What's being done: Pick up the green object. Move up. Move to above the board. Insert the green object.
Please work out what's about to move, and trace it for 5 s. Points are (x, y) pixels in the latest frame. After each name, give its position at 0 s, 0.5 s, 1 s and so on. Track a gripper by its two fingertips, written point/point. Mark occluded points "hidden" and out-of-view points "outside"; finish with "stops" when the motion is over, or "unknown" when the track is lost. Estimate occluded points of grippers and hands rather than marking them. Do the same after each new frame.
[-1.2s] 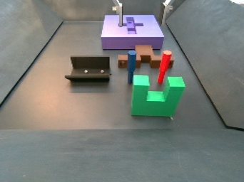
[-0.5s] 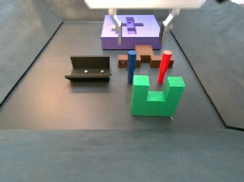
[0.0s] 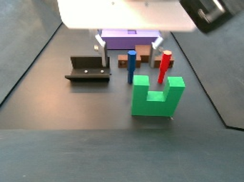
green U-shaped block: (156, 97) (156, 97) (156, 97) (156, 97) (156, 97) (152, 95) (149, 94) (149, 94) (150, 87) (150, 66) (151, 39)
gripper: (106, 62)/(148, 64) (113, 71)/(154, 74) (115, 78)/(155, 81) (113, 84)/(149, 88) (113, 84)/(149, 88) (122, 85)/(139, 87) (123, 85)/(140, 86) (122, 83)/(138, 84) (122, 83)/(139, 84) (122, 59)/(141, 60) outside

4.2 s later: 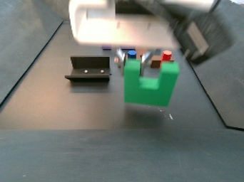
green U-shaped block: (150, 83) (151, 55) (152, 28) (152, 1) hidden hidden hidden hidden (132, 8) (132, 12) (132, 15)
gripper: (123, 71)/(140, 73) (125, 25)/(147, 26) outside outside outside outside outside outside outside (117, 3)/(127, 3) (118, 9)/(127, 9)

